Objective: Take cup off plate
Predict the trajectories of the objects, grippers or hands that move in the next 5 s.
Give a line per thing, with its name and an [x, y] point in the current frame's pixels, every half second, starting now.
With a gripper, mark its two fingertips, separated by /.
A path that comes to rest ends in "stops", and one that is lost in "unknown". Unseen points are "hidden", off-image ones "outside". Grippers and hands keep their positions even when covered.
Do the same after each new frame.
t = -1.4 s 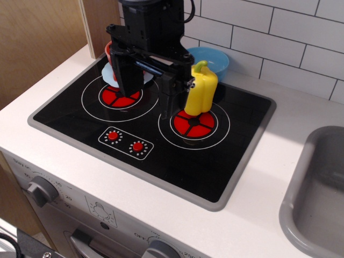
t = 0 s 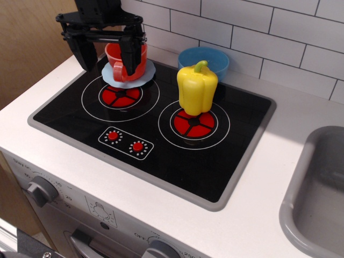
red cup: [126, 60] [126, 60] [126, 60] [130, 61] [133, 35] [133, 55] [134, 83] [101, 79] [85, 93] [84, 99] [83, 103]
black robot gripper: [89, 71]/[131, 75] [97, 77]/[139, 80] [106, 83]/[148, 87] [118, 88]/[138, 89] [123, 68]/[139, 69] [114, 90]/[130, 92] [107, 119]/[123, 123] [75, 115]/[89, 120] [58, 129]/[71, 133] [52, 126]/[83, 136] [48, 124]/[90, 138]

